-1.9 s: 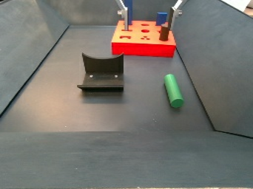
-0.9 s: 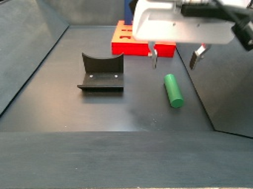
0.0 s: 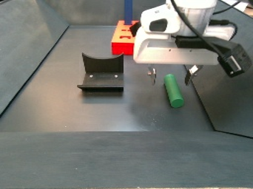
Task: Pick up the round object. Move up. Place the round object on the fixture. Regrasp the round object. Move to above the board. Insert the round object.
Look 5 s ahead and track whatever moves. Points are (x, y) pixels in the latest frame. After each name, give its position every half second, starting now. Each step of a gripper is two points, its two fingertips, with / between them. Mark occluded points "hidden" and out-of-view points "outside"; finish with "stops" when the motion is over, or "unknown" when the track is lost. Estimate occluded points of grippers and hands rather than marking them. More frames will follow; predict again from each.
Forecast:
green cylinder: (174, 91) (174, 91) (173, 90) (173, 91) (174, 88) (177, 77) (182, 62) (180, 46) (173, 32) (166, 19) (150, 14)
gripper: (154, 83)/(184, 84) (155, 89)/(183, 89) (163, 91)/(175, 91) (164, 91)/(177, 91) (164, 90)/(177, 90) (167, 78)/(180, 78) (169, 63)/(184, 63) (174, 46)/(190, 46) (174, 28)/(191, 28) (156, 20)/(172, 22) (138, 17)/(153, 19)

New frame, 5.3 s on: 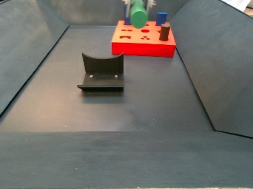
green cylinder: (138, 12) (125, 14) (112, 17) (105, 20) (102, 32) (103, 56) (102, 63) (102, 67) stops
gripper: (129, 16)/(145, 18) (116, 18)/(132, 20) (104, 18)/(120, 19) (94, 17)/(109, 17) (96, 29)/(110, 29) (96, 55)/(109, 54) (89, 65)/(116, 64) (85, 49)/(114, 48) (82, 27)/(114, 25) (84, 5)/(116, 2) (83, 8)/(116, 4)

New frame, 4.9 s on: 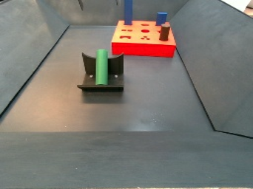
green cylinder: (102, 67) (102, 67) (102, 67) (102, 67) (102, 67) (102, 67) (102, 67) (102, 67) (102, 67) (102, 61) (98, 39)
gripper: (83, 7)/(116, 3) (83, 9)/(116, 4) (83, 9)/(117, 5) (82, 6)/(118, 4) (82, 5)/(118, 3) (86, 21)/(120, 18) (89, 45)/(120, 43) (90, 61)/(119, 59) (90, 64)/(118, 62) (96, 58)/(110, 57) (91, 36)/(106, 35)

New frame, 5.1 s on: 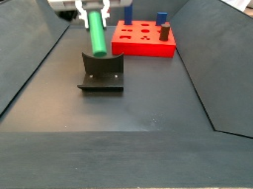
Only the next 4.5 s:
green cylinder: (97, 34) (92, 15) hidden hidden hidden hidden hidden hidden (146, 11) (147, 16)
gripper: (90, 31)/(105, 30) (83, 3)/(100, 3) outside outside outside outside outside outside (141, 8)/(151, 8) (143, 12)/(152, 12)

